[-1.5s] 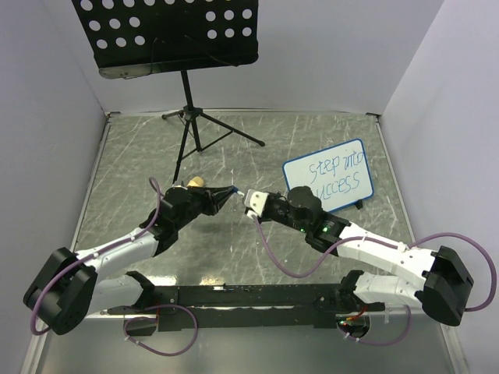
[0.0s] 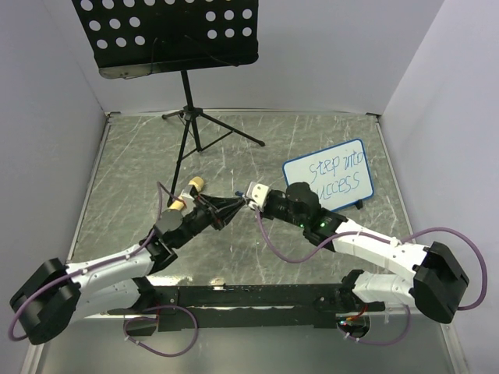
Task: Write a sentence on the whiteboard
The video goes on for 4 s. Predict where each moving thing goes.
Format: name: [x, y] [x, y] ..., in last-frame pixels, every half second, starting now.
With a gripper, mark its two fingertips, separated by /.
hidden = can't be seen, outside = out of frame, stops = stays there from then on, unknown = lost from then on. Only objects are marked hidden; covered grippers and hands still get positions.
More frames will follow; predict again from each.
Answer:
white marker with blue cap: [253, 200] [254, 207] [255, 214] [256, 214] [255, 214] [250, 216] [237, 219] [227, 218] [228, 220]
robot's left gripper: [244, 201]/[243, 198] [218, 208]/[217, 194] [213, 209]/[231, 221] [236, 217]/[247, 235] [251, 220]/[251, 221] [252, 221]/[253, 222] [229, 232]/[229, 233] [224, 231]/[231, 230] [208, 213]/[231, 211]
robot's right gripper: [247, 198]/[248, 196] [258, 205]/[259, 202] [254, 213]/[255, 211] [256, 212]/[256, 211] [255, 212]/[256, 210] [256, 213]/[259, 206] [281, 185]/[292, 165] [302, 191]/[318, 175] [314, 186]/[335, 173]

